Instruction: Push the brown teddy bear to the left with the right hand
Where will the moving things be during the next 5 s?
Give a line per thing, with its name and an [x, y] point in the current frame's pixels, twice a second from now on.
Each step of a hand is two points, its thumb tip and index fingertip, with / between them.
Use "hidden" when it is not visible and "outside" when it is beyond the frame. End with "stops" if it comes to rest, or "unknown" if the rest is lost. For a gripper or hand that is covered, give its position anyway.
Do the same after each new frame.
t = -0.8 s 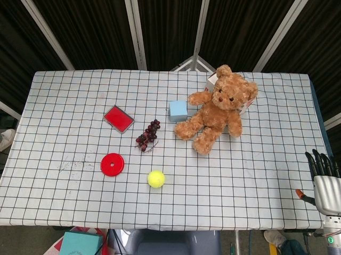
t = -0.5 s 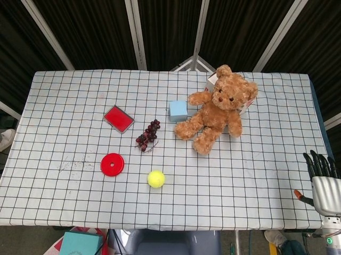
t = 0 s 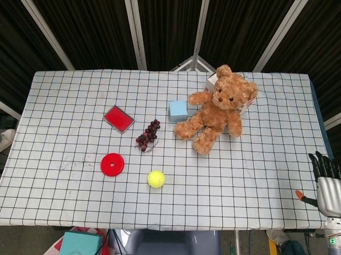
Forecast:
right robot hand: [297, 191]/[310, 154] [276, 177]/[293, 142] [256, 155]/[272, 128] [240, 143]/[251, 125] [230, 133]/[239, 122] [232, 129]/[239, 122] [237, 133]/[243, 126] [231, 129]/[238, 120] [233, 132]/[239, 124] [232, 131]/[238, 123] [230, 130]/[237, 122]

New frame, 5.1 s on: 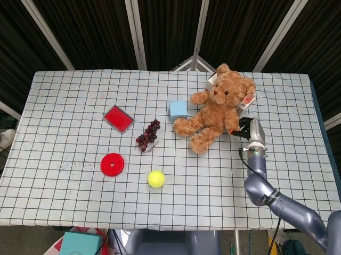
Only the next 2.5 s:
right robot hand: [231, 131]/[237, 122] [231, 135]/[238, 126] [224, 138]/[233, 123] [257, 150]/[272, 122] [281, 173]/[290, 141] [295, 188]/[301, 153]

